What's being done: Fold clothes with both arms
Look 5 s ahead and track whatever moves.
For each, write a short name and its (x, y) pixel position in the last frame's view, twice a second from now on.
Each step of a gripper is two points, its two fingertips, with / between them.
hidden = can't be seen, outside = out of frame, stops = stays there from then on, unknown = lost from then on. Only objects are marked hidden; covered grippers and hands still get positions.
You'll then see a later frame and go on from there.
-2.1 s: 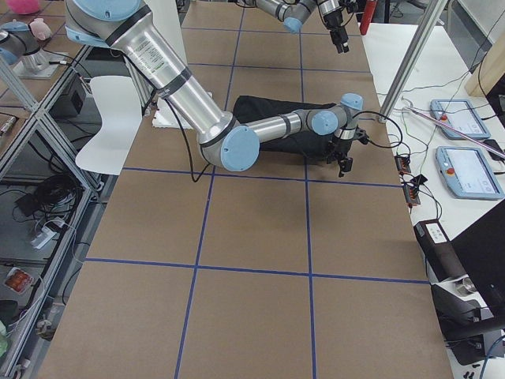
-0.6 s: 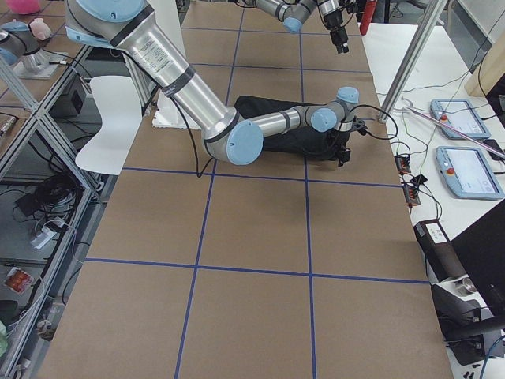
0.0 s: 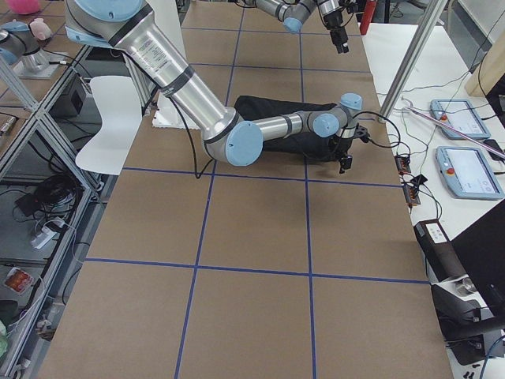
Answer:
robot's left gripper: (341, 53)/(346, 53) (341, 53)/(346, 53) (341, 53)/(347, 52) (341, 53)/(346, 52) (341, 53)/(346, 53) (341, 53)/(346, 53) (324, 60)/(328, 60) (285, 66)/(289, 64) (254, 80)/(258, 79) (244, 94)/(248, 96) (241, 97)/(245, 99)
robot's right gripper: (332, 160)/(341, 172) (329, 152)/(337, 165) (312, 137)/(317, 151) (297, 149)/(302, 162) (292, 158)/(296, 172) (287, 148)/(291, 162) (280, 126)/(281, 141) (273, 118)/(273, 135) (266, 121)/(264, 140) stops

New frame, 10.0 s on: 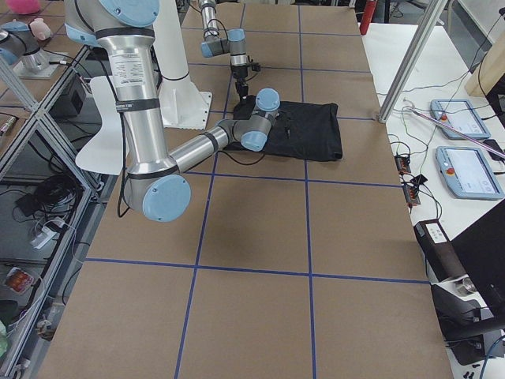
robot's left gripper: (243, 103)/(245, 104) (247, 97)/(247, 97) (247, 90)/(247, 90) stops
robot's right gripper: (266, 124)/(264, 143) (266, 123)/(263, 142) (255, 118)/(248, 135) (244, 121)/(234, 134) (240, 123)/(229, 135) (239, 128)/(229, 140) (238, 132)/(228, 144) (238, 134)/(228, 145) stops

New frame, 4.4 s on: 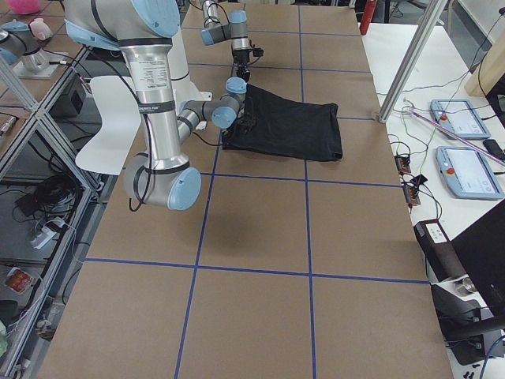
black garment: (284, 126) (284, 126) (284, 126) (284, 126) (284, 126) (280, 125) (276, 125) (271, 124) (263, 122) stops
robot's left gripper: (245, 91)/(245, 92) (245, 91)/(245, 91) (245, 91)/(245, 91) (245, 91)/(245, 91) (245, 91)/(245, 91) (245, 88)/(246, 88) (243, 86)/(243, 86) (239, 86)/(239, 86) (230, 83)/(230, 83) (223, 78)/(223, 78) (236, 72)/(237, 72)
robot's right gripper: (237, 135)/(228, 145) (236, 137)/(227, 147) (234, 138)/(226, 147) (233, 139)/(227, 146) (232, 138)/(231, 138) (233, 134)/(233, 134) (226, 127)/(225, 127) (213, 123)/(213, 124) (205, 127)/(205, 127) (204, 120)/(204, 120) (217, 112)/(216, 113)

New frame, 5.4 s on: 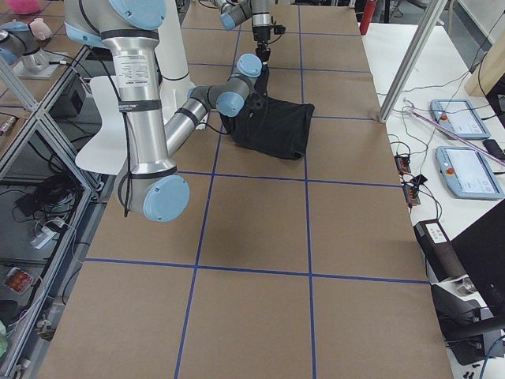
black garment: (269, 124) (278, 125) (285, 127) (289, 129) (293, 131) (297, 133) (301, 135) (305, 137) (308, 138) (312, 139) (315, 139)
robot's left gripper: (263, 71)/(263, 71) (285, 76)/(285, 76) (300, 81)/(300, 81) (310, 91)/(310, 92) (318, 96)/(318, 96) (325, 100)/(325, 100) (330, 103)/(330, 103) (332, 103)/(332, 103) (336, 103)/(336, 103) (340, 102)/(341, 102) (345, 102)/(346, 102)
robot's right gripper: (231, 113)/(230, 114) (256, 118)/(256, 119) (274, 125)/(273, 125) (282, 128)/(281, 128) (288, 134)/(288, 135) (291, 138)/(291, 139) (300, 149)/(300, 150) (307, 158)/(306, 159) (318, 156)/(318, 157) (325, 151)/(324, 152) (333, 148)/(332, 149)

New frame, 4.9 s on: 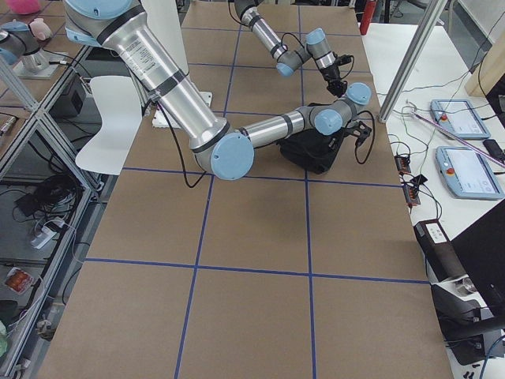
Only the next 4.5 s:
robot's left gripper: (344, 102)/(344, 102) (348, 103)/(349, 103) (350, 95)/(361, 93) (349, 85)/(360, 85) (333, 75)/(342, 76) (324, 70)/(332, 71) stops
robot's right gripper: (331, 148)/(331, 149) (335, 150)/(335, 151) (343, 138)/(335, 150) (339, 107)/(332, 123) (322, 97)/(318, 112) (302, 98)/(301, 110) (297, 102)/(299, 110) (299, 108)/(303, 114) (300, 112)/(303, 116) (302, 114)/(303, 115)

